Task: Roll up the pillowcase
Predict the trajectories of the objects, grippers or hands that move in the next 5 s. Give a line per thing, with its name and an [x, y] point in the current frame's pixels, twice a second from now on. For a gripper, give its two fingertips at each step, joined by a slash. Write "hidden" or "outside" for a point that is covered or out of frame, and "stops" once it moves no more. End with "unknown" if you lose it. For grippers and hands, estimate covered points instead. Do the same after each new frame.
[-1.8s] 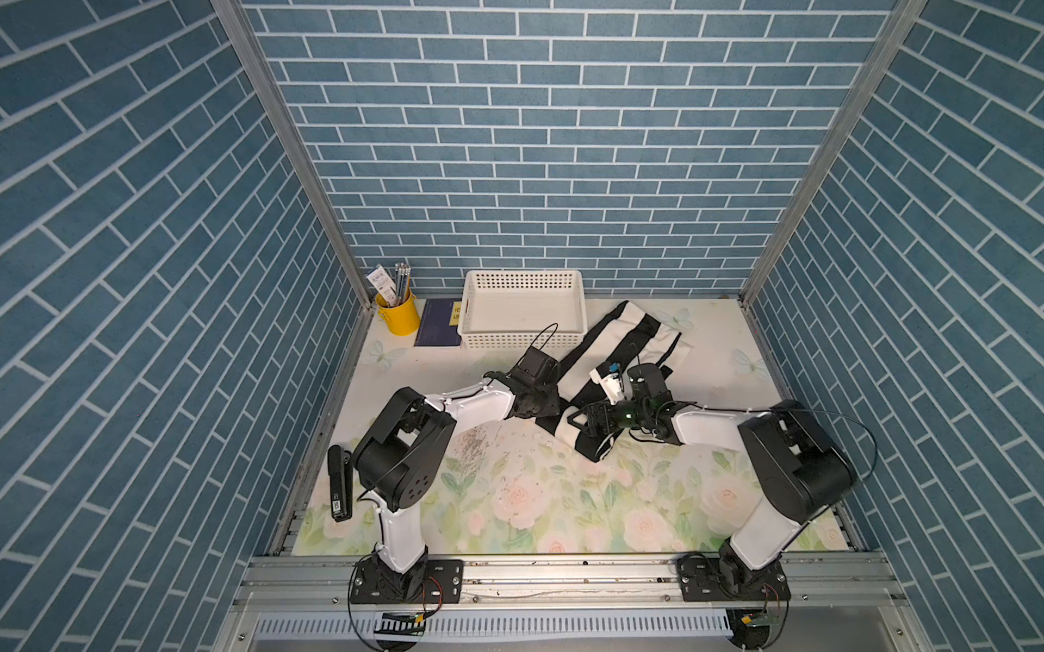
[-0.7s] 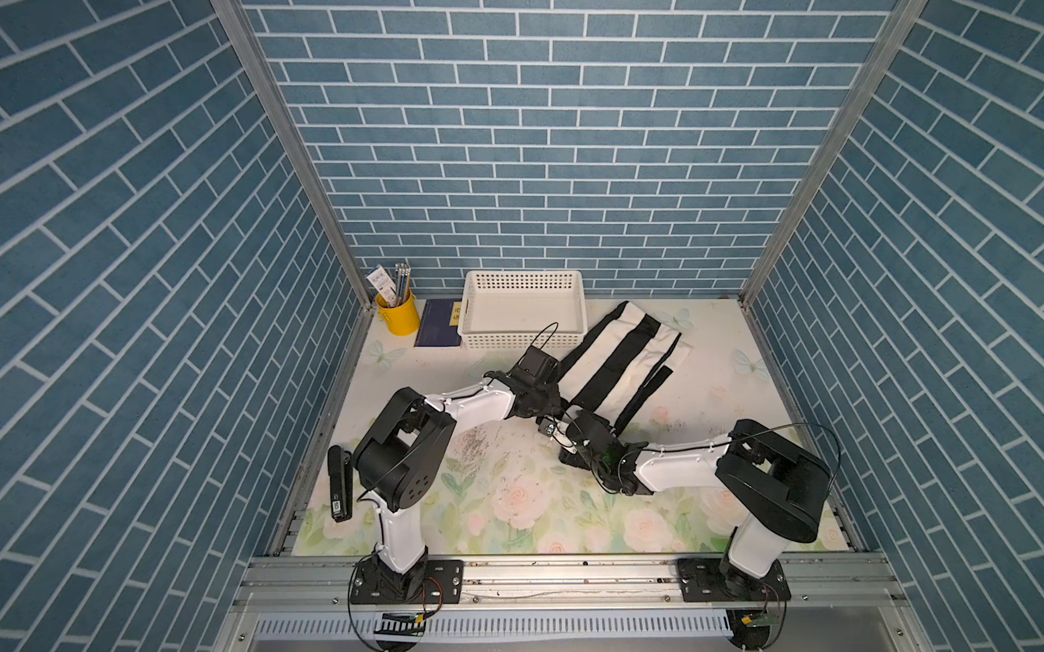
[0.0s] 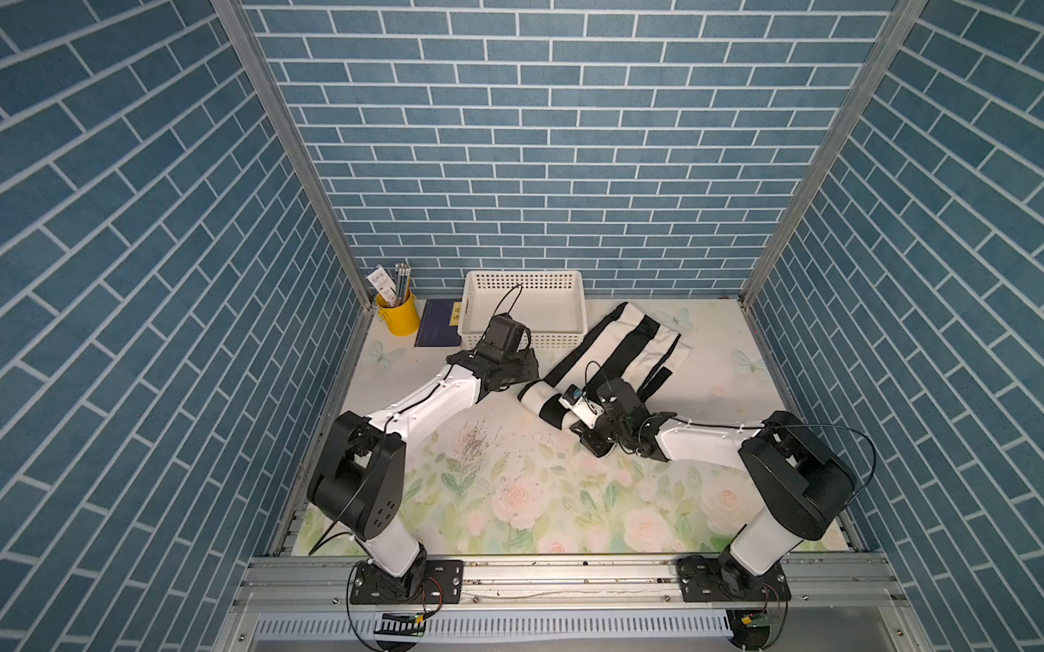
black and white striped pillowcase: [610, 372] [617, 368] [620, 365] [620, 365] [618, 367] [606, 375] [594, 386] [597, 387] [599, 386] [599, 386] [580, 397]
robot's left gripper: [519, 369]/[538, 365] [534, 385]/[552, 382] [552, 389]/[570, 387] [555, 391]/[571, 388] [555, 391]/[572, 388] [535, 387]/[553, 384] [502, 378]/[521, 373] [533, 392]/[551, 389] [545, 402]/[561, 400] [544, 402]/[561, 400] [508, 370]/[527, 365]
robot's right gripper: [571, 429]/[573, 425] [576, 418]/[578, 417] [582, 410]/[588, 409] [576, 399]/[605, 375] [572, 422]/[592, 393] [566, 414]/[567, 411] [556, 434]/[558, 431] [570, 425]/[574, 423] [567, 421]/[590, 401] [570, 438]/[579, 419] [551, 443]/[553, 439]

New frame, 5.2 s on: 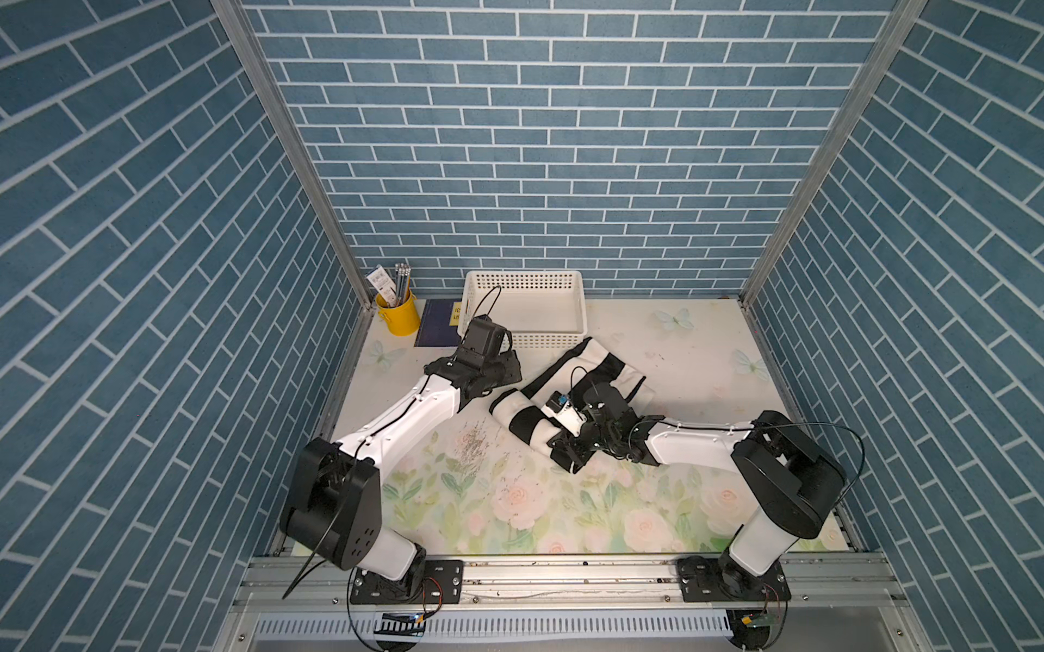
black and white striped pillowcase: [571, 403] [579, 401] [579, 401] [579, 401] [582, 398] [589, 391] [590, 391] [590, 391] [582, 395] [553, 409] [561, 407]
robot's left gripper: [500, 370]/[519, 365] [527, 404]/[546, 402] [536, 406]/[554, 404] [536, 406]/[554, 404] [522, 380]/[541, 377] [535, 388]/[554, 385] [547, 392]/[564, 390] [547, 392]/[565, 390] [536, 379]/[554, 376] [515, 378]/[535, 375] [528, 402]/[546, 399]
robot's right gripper: [548, 443]/[551, 439] [562, 433]/[566, 431] [558, 428]/[584, 405] [552, 443]/[569, 413] [562, 429]/[564, 425] [579, 412]/[581, 411] [586, 406]/[614, 394] [570, 435]/[592, 404] [570, 427]/[573, 422] [560, 429]/[563, 426] [561, 424]/[571, 419]

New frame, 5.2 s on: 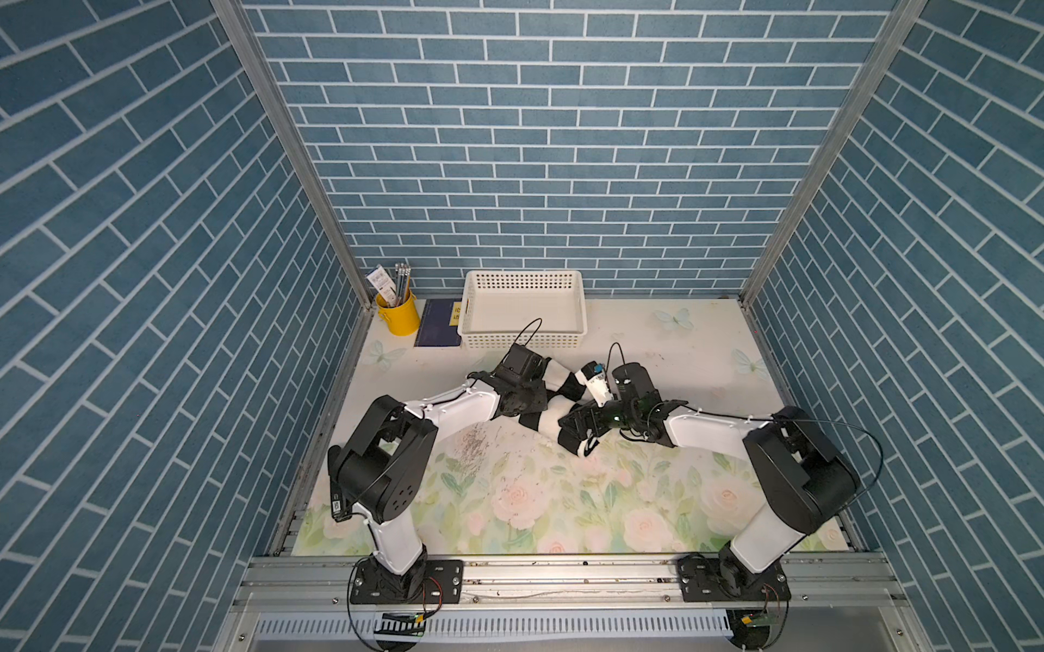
black and white striped pillowcase: [563, 406] [563, 406] [564, 403] [568, 402] [574, 403] [574, 403] [574, 395] [578, 385] stops
robot's left gripper: [529, 402]/[547, 399] [529, 401]/[547, 399] [525, 396]/[544, 394] [522, 381]/[542, 378] [540, 387]/[558, 384] [540, 388]/[558, 385] [532, 383]/[557, 378] [535, 407]/[563, 396] [568, 403]/[589, 391] [583, 400]/[601, 386] [592, 391]/[596, 387]
robot's right gripper: [559, 423]/[581, 410] [550, 440]/[572, 404] [560, 427]/[563, 422] [574, 409]/[576, 407] [576, 405]/[598, 398] [571, 421]/[598, 392] [580, 407]/[584, 403] [598, 400]/[601, 400] [601, 399]/[603, 400] [601, 398]/[603, 400] [598, 395]/[613, 400]

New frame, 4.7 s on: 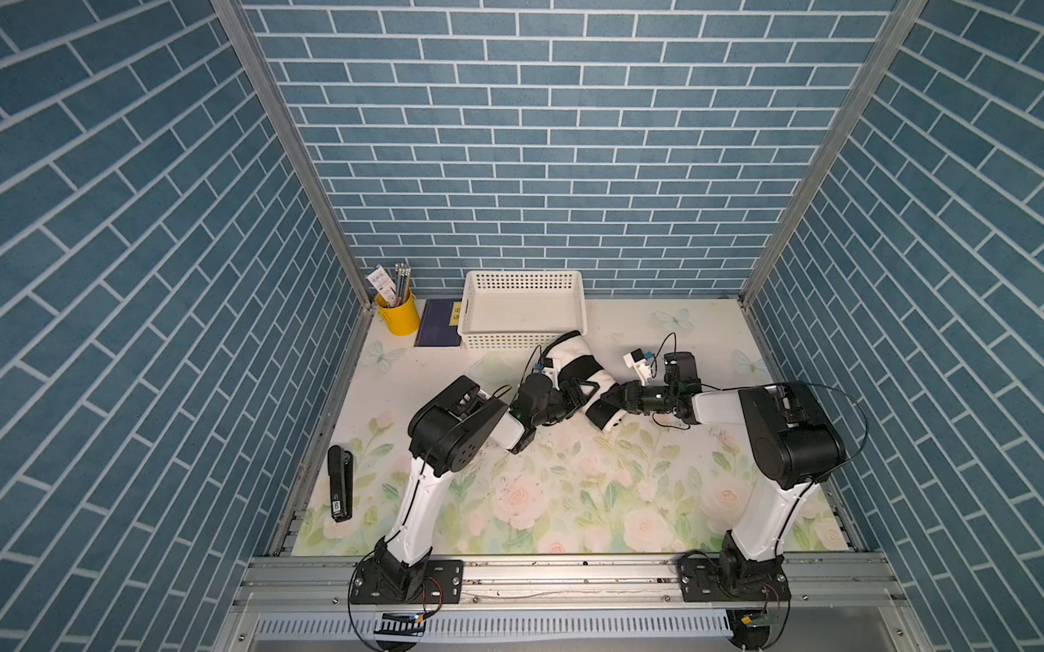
black and white striped pillowcase: [582, 380] [579, 378] [558, 306] [538, 279] [528, 282] [522, 284] [522, 297] stops
robot's left gripper: [588, 396]/[598, 386] [588, 388]/[592, 384] [580, 313]/[583, 308] [548, 284]/[550, 279] [538, 282]/[539, 277] [532, 287]/[533, 276] [529, 300]/[530, 276] [523, 290]/[531, 263] [464, 336]/[498, 318] [383, 388]/[422, 372] [393, 396]/[433, 387]
robot's right gripper: [601, 398]/[603, 400] [606, 390]/[625, 394] [622, 360]/[647, 361] [624, 361]/[650, 363] [624, 363]/[651, 366] [623, 365]/[650, 369] [623, 364]/[650, 367] [637, 353]/[670, 356] [677, 374]/[719, 379] [686, 381]/[729, 383] [686, 383]/[729, 383]

